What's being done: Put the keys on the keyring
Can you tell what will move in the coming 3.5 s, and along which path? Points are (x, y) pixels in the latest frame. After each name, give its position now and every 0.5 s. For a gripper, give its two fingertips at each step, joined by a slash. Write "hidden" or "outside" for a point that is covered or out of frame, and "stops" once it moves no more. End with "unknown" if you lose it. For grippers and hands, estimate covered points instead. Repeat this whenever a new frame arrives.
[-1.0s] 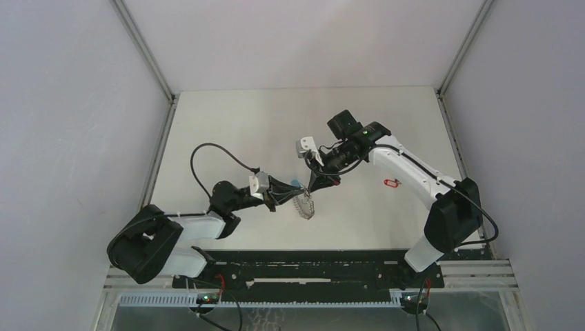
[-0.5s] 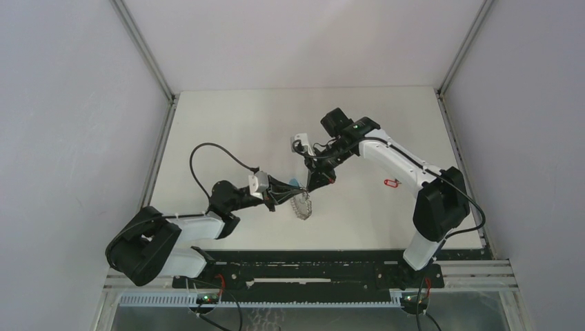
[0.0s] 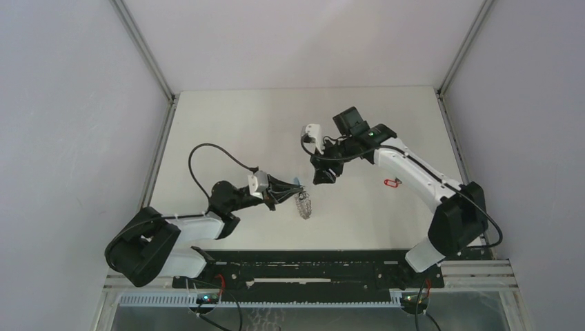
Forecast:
metal keyring with blue handle: (303, 198) (295, 193) (281, 190) (280, 187) stops
robot's left gripper: (303, 187)/(303, 187) (294, 183)/(294, 183) (279, 176)/(279, 176) (286, 167)/(286, 167) (298, 167)/(299, 168) (263, 140)/(286, 150) (216, 161)/(241, 158) (179, 173)/(207, 170)
robot's right gripper: (315, 181)/(317, 171) (328, 172)/(343, 154) (343, 169)/(368, 155) (362, 171)/(389, 159) (372, 171)/(401, 163) (379, 174)/(410, 168) (399, 174)/(432, 172) (404, 178)/(437, 177)

